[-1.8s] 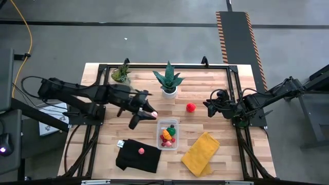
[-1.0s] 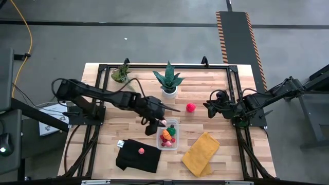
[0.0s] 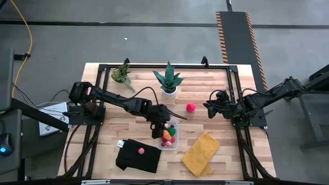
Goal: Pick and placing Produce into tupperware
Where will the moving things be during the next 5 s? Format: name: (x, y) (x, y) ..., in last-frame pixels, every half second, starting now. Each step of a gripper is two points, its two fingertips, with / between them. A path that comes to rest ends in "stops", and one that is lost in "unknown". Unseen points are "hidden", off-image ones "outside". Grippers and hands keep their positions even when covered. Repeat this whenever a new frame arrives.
robot's left gripper: (167, 125)/(167, 129) (167, 124)/(167, 128) (165, 127)/(165, 131) (166, 127)/(165, 131) (170, 126)/(170, 132) (168, 124)/(168, 125) (159, 115)/(159, 115) (145, 107)/(145, 107) (130, 117)/(130, 117) (122, 142)/(122, 142) (127, 142)/(127, 142)

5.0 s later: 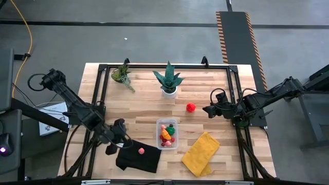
pink toy peach: (141, 151) (141, 151) (141, 151) (141, 151) (141, 151) (141, 151) (141, 151) (141, 152) (141, 153) (141, 145) (145, 134)
robot's left gripper: (127, 142)/(127, 142) (133, 142)/(132, 148) (137, 144)/(135, 152) (140, 146)/(138, 154) (142, 147)/(140, 156) (142, 148)/(140, 156) (142, 150)/(141, 155) (142, 150)/(141, 155) (142, 151)/(141, 155) (142, 142)/(141, 147) (142, 133)/(142, 138)

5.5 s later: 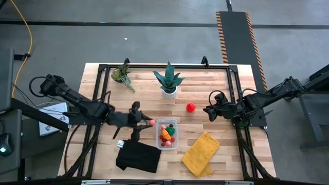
pink toy peach: (152, 123) (157, 121) (164, 127) (166, 126) (166, 127) (165, 128) (165, 127) stops
robot's left gripper: (152, 120)/(152, 125) (157, 119)/(157, 124) (165, 125)/(164, 129) (166, 124)/(165, 128) (165, 125)/(165, 130) (165, 126)/(165, 130) (166, 124)/(165, 131) (172, 123)/(172, 128) (171, 120)/(171, 121) (161, 117)/(161, 117) (145, 104)/(145, 104)

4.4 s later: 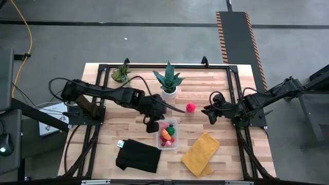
robot's left gripper: (164, 118)/(164, 118) (148, 106)/(148, 106) (140, 107)/(140, 107) (139, 114)/(139, 114) (135, 114)/(135, 114) (134, 116)/(134, 116) stops
robot's right gripper: (201, 111)/(203, 108) (201, 113)/(202, 110) (199, 112)/(200, 109) (195, 94)/(196, 92) (196, 82)/(199, 78) (195, 82)/(198, 78) (196, 92)/(198, 87) (195, 97)/(197, 89) (195, 103)/(198, 95) (196, 103)/(198, 95) (197, 105)/(197, 97)

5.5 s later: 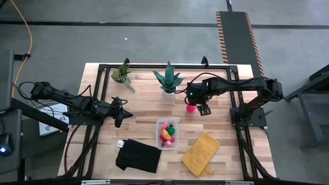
robot's right gripper: (197, 108)/(195, 100) (191, 107)/(190, 99) (192, 109)/(191, 101) (194, 109)/(193, 102) (193, 109)/(192, 102) (192, 109)/(191, 102) (192, 107)/(192, 100) (192, 107)/(191, 100) (192, 110)/(191, 103) stops

